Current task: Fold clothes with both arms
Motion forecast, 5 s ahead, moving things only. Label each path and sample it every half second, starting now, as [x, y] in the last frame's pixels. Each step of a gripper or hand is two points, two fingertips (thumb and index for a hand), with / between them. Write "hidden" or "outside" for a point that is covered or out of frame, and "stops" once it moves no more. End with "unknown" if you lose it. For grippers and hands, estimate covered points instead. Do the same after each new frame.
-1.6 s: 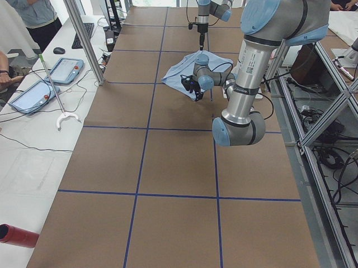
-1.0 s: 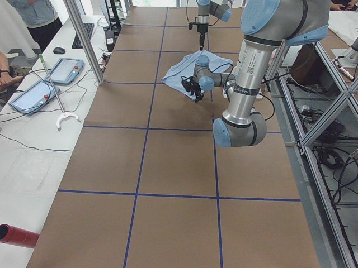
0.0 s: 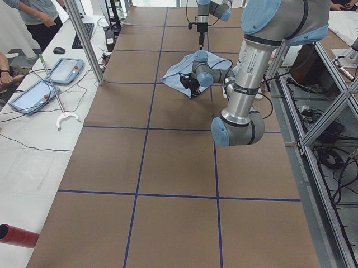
light blue shirt: [196, 73] [189, 76] [182, 80] [175, 83] [171, 83] [170, 83] stops
standing person's left-side hand: [55, 23]/[53, 27] [47, 30]/[44, 34] [38, 37]/[36, 41] [32, 42]/[30, 46] stops
robot's left gripper: [192, 96]/[192, 96] [177, 96]/[177, 95] [157, 97]/[157, 97] [141, 94]/[141, 94] [134, 94]/[134, 93] [132, 95]/[132, 92] [136, 96]/[136, 85] [149, 92]/[149, 80] [159, 90]/[159, 78] stops
robot's right gripper: [201, 51]/[202, 48] [200, 50]/[200, 47] [198, 49]/[199, 46] [195, 49]/[197, 46] [194, 49]/[196, 46] [193, 50]/[195, 47] [191, 54]/[192, 51] [193, 63]/[193, 57] [197, 69]/[194, 62] [198, 72]/[195, 65] [199, 73]/[195, 66]

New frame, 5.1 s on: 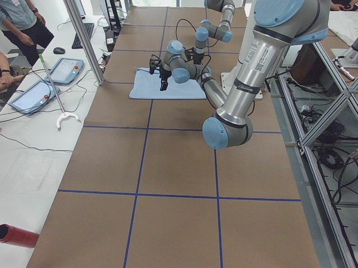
standing person's left-side hand: [34, 42]/[32, 46] [44, 42]/[41, 48] [54, 43]/[51, 50] [58, 47]/[62, 51] stops
robot's left gripper: [161, 90]/[161, 79] [162, 91]/[161, 79] [164, 91]/[164, 79] [167, 90]/[166, 79] [168, 91]/[167, 79] [185, 91]/[181, 80] [202, 96]/[196, 87] [207, 98]/[201, 90] [207, 98]/[202, 92] [205, 96]/[204, 95] [205, 93]/[205, 93]
robot's right gripper: [199, 73]/[195, 66] [197, 73]/[194, 65] [195, 70]/[191, 62] [191, 65]/[188, 57] [188, 61]/[184, 54] [188, 57]/[185, 51] [189, 57]/[187, 52] [189, 58]/[187, 52] [189, 58]/[187, 52] [190, 57]/[187, 52] [192, 60]/[191, 55]

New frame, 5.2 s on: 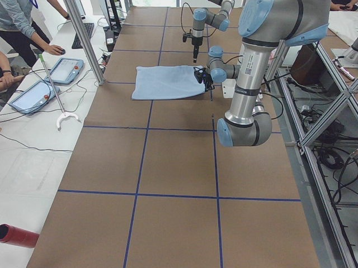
light blue shirt: [169, 83] [169, 83] [170, 83] [170, 83] [170, 83] [170, 83] [171, 83] [173, 83] [174, 83] stops
standing person's left-side hand: [59, 47]/[64, 51] [59, 47]/[64, 51] [59, 47]/[64, 51] [59, 47]/[64, 51] [66, 44]/[72, 44] [69, 41]/[75, 38] [62, 43]/[69, 42] [60, 46]/[65, 49] stops
robot's left gripper: [206, 91]/[206, 91] [207, 91]/[207, 91] [207, 91]/[207, 91] [208, 91]/[207, 90] [208, 91]/[207, 90] [208, 91]/[207, 90] [208, 91]/[207, 90] [209, 91]/[208, 90] [219, 86]/[219, 85] [220, 84]/[220, 84] [205, 83]/[205, 82]
robot's right gripper: [195, 63]/[196, 58] [201, 70]/[205, 64] [201, 73]/[206, 67] [200, 73]/[205, 68] [200, 74]/[204, 69] [202, 72]/[203, 71] [202, 71]/[202, 71] [205, 70]/[205, 70] [212, 66]/[213, 66] [212, 66]/[213, 66] [199, 64]/[199, 64]

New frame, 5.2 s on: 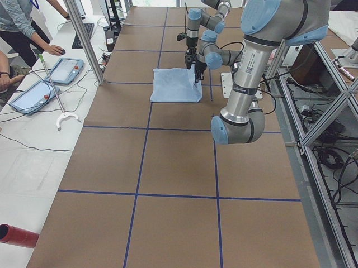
standing person's right-side hand: outside outside outside outside outside outside [65, 25]/[71, 23] [70, 28]/[74, 29] stops
robot's left gripper: [196, 83]/[196, 83] [178, 85]/[178, 84] [169, 87]/[169, 86] [153, 93]/[151, 89] [144, 96]/[142, 86] [147, 100]/[146, 89] [138, 114]/[140, 102] [117, 136]/[124, 123] [122, 175]/[133, 160] [134, 198]/[146, 181] [146, 200]/[155, 182]
robot's right gripper: [190, 64]/[191, 64] [179, 65]/[179, 65] [172, 67]/[172, 67] [155, 69]/[157, 67] [147, 66]/[154, 62] [157, 65]/[161, 58] [163, 51]/[163, 44] [161, 27]/[160, 21] [169, 12]/[168, 8] [173, 11]/[172, 7] [178, 12]/[178, 8]

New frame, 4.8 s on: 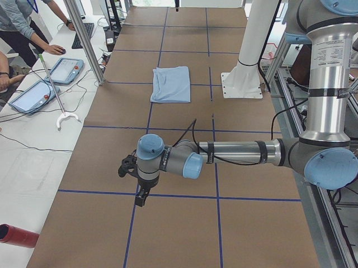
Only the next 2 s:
robot's left gripper: [143, 203]/[152, 185] [149, 192]/[157, 173] [152, 190]/[159, 172] stops

